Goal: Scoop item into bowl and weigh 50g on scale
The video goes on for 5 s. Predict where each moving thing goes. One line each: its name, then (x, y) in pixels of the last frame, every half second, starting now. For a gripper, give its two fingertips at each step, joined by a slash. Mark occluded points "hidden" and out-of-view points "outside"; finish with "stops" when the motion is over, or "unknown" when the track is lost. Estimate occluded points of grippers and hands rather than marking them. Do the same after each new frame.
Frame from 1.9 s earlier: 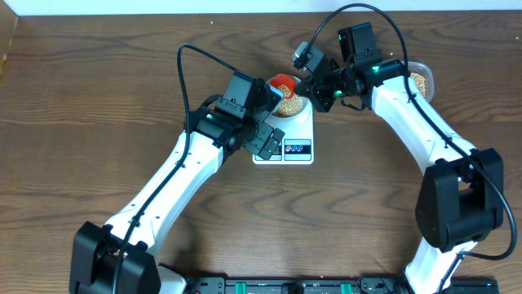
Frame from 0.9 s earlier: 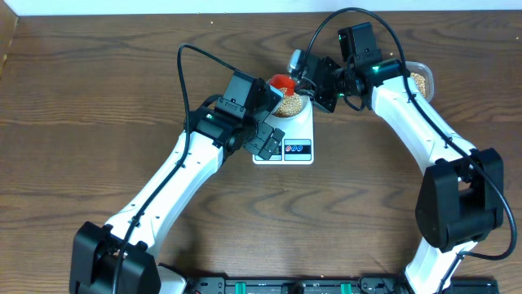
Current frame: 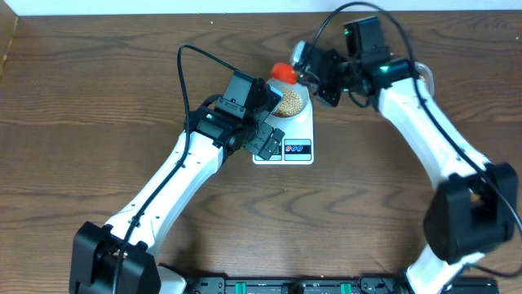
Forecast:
red scoop: (286, 73) (366, 42) (383, 58) (400, 74) (409, 84) (405, 85) (408, 79) (402, 69) (358, 62) (307, 73) (292, 82)
robot's right gripper: (299, 81)/(299, 81) (380, 52)/(380, 52) (437, 64)/(437, 64) (427, 77)/(427, 77) (407, 89)/(407, 89) (403, 90)/(403, 90) (420, 82)/(420, 82) (422, 75)/(422, 75) (375, 67)/(375, 67) (318, 76)/(318, 76) (303, 84)/(303, 84)

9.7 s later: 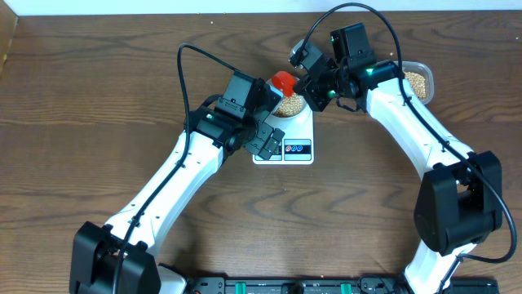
red scoop: (285, 83) (285, 83) (286, 79) (290, 68) (378, 47) (406, 64) (403, 77) (397, 81) (402, 79) (398, 73) (356, 74)
robot's right gripper: (295, 89)/(295, 89) (295, 89)/(295, 89) (297, 86)/(297, 86) (303, 75)/(303, 75) (386, 57)/(386, 57) (417, 71)/(417, 71) (407, 82)/(407, 82) (399, 85)/(399, 85) (414, 83)/(414, 83) (413, 76)/(413, 76) (371, 73)/(371, 73)

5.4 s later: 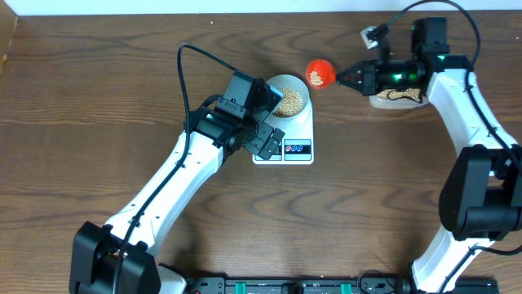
red scoop: (323, 74) (299, 81) (295, 82) (291, 84) (287, 85) (286, 86) (286, 86) (286, 86) (283, 86) (283, 87) (289, 82)
robot's right gripper: (335, 78)/(335, 78) (311, 84)/(311, 84) (304, 87)/(304, 87) (298, 90)/(298, 90) (299, 90)/(299, 90) (299, 90)/(299, 90) (299, 90)/(299, 90) (299, 90)/(299, 90) (299, 90)/(299, 90) (294, 92)/(294, 92) (303, 86)/(303, 86)

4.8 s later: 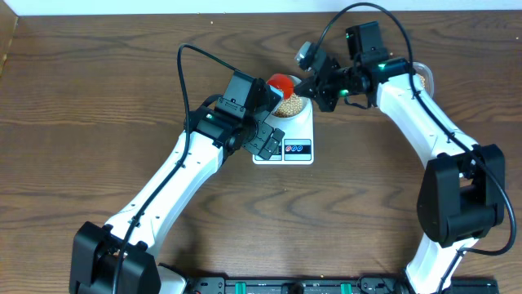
red scoop: (283, 87) (299, 77) (312, 69) hidden hidden hidden (301, 71) (287, 84) (288, 86) (287, 88) (285, 90)
robot's right gripper: (296, 90)/(296, 90) (309, 81)/(309, 81) (352, 71)/(352, 71) (415, 79)/(415, 79) (413, 80)/(413, 80) (369, 68)/(369, 68) (302, 81)/(302, 81) (296, 89)/(296, 89) (296, 92)/(296, 92) (294, 94)/(294, 94) (292, 96)/(292, 96)

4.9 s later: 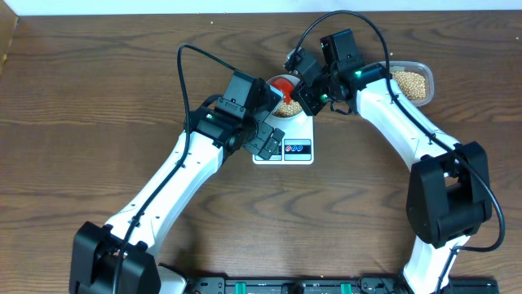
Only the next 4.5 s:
red scoop: (285, 90) (285, 89) (286, 85) (289, 81) (307, 70) (362, 60) (402, 66) (398, 80) hidden (412, 88)
robot's right gripper: (292, 96)/(292, 96) (294, 94)/(294, 94) (296, 89)/(296, 89) (300, 85)/(300, 85) (315, 75)/(315, 75) (387, 62)/(387, 62) (419, 74)/(419, 74) (402, 84)/(402, 84) (407, 84)/(407, 84) (387, 69)/(417, 85)

